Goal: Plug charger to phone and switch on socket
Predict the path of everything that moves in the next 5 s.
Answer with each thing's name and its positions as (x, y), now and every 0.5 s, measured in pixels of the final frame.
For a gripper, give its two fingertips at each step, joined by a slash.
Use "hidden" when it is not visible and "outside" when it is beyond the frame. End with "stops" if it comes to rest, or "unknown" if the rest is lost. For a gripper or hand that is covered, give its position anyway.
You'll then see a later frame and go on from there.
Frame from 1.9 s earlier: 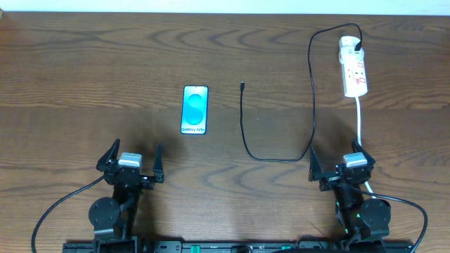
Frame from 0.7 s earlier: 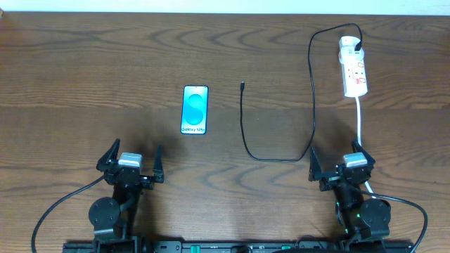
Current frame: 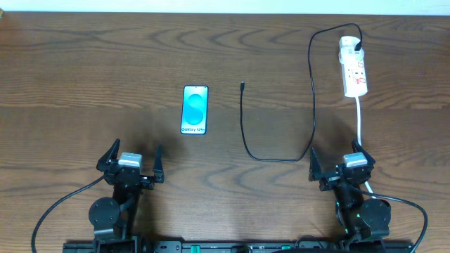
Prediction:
robot's left gripper: (120, 140)/(159, 146) (121, 140)/(159, 146) (118, 134)/(157, 140) (111, 117)/(152, 124) (111, 107)/(151, 114) (114, 94)/(153, 101) (118, 75)/(156, 80) (146, 64)/(178, 70) (160, 60)/(195, 66) (161, 77)/(193, 78) (168, 89)/(198, 91)
robot's right gripper: (312, 148)/(350, 140) (312, 148)/(350, 140) (313, 145)/(353, 138) (319, 142)/(361, 134) (317, 126)/(359, 115) (306, 115)/(343, 103) (301, 110)/(337, 98) (297, 109)/(331, 98) (296, 112)/(330, 101) (296, 116)/(330, 105) (296, 118)/(330, 107)

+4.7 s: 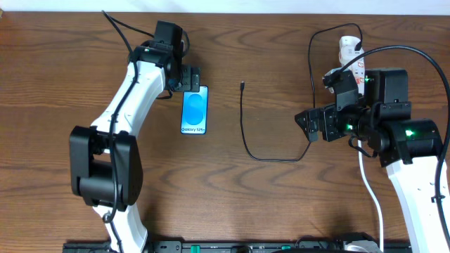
blue-screen smartphone: (195, 110) (195, 110) (195, 110) (195, 110) (195, 110) (195, 110) (195, 110) (195, 110) (195, 110) (187, 107) (178, 104)
robot's left gripper: (162, 82)/(194, 84) (171, 98)/(201, 99) (173, 109)/(203, 107) (184, 106)/(214, 106) (179, 106)/(209, 105) (179, 106)/(209, 105) (182, 108)/(209, 109) (185, 108)/(207, 109) (184, 109)/(206, 110) (174, 102)/(197, 100) (165, 109)/(185, 95)
robot's right gripper: (296, 117)/(330, 106) (296, 119)/(330, 108) (297, 120)/(330, 109) (295, 120)/(328, 110) (295, 123)/(328, 114) (295, 124)/(328, 114) (296, 124)/(328, 115) (296, 124)/(328, 115) (295, 124)/(328, 114) (295, 120)/(328, 111) (288, 108)/(311, 107)

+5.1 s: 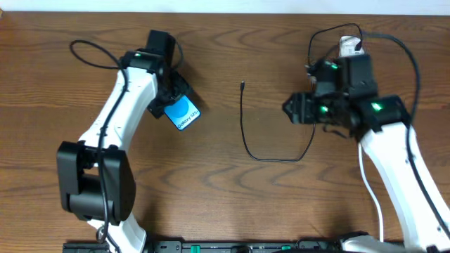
blue-screen smartphone: (176, 104) (167, 102) (165, 103) (165, 103) (165, 103) (165, 104) (166, 105) (176, 86) (177, 82) stops
black charger cable: (314, 117) (314, 117) (314, 117) (314, 117) (314, 117) (315, 117) (327, 118) (331, 121) stops
robot's left gripper: (162, 108)/(181, 92) (152, 107)/(169, 87) (153, 108)/(170, 89) (153, 109)/(170, 89) (153, 109)/(170, 90) (153, 109)/(170, 90) (154, 109)/(172, 91) (166, 88)/(186, 74) (167, 81)/(187, 69) stops
robot's right gripper: (282, 105)/(302, 104) (248, 75)/(262, 76) (236, 86)/(247, 87) (236, 89)/(246, 91) (234, 90)/(243, 91) (239, 91)/(239, 91) (237, 103)/(237, 103) (233, 111)/(233, 111) (235, 109)/(235, 109) (236, 127)/(236, 127) (233, 130)/(234, 130)

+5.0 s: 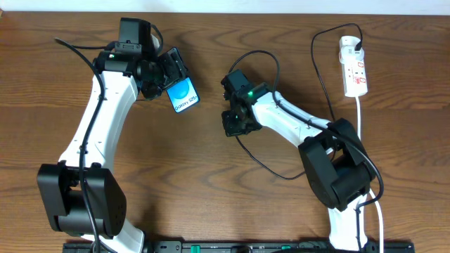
blue-screen smartphone: (176, 80) (176, 81) (174, 80) (180, 73) (182, 69) (183, 75) (178, 85) (176, 90) (175, 92) stops
black charger cable: (333, 121) (333, 121) (335, 121) (331, 123) (325, 124) (319, 124) (317, 125) stops
robot's left gripper: (166, 84)/(187, 72) (166, 84)/(187, 72) (163, 84)/(184, 71) (169, 72)/(188, 58) (172, 69)/(190, 55) (171, 81)/(189, 66) (167, 89)/(185, 72) (166, 96)/(185, 79) (165, 98)/(184, 81) stops
robot's right gripper: (233, 130)/(234, 130) (234, 131)/(234, 131) (233, 136)/(233, 136) (232, 121)/(232, 121) (218, 125)/(218, 125) (206, 128)/(206, 128) (204, 127)/(204, 127) (200, 133)/(200, 133) stops

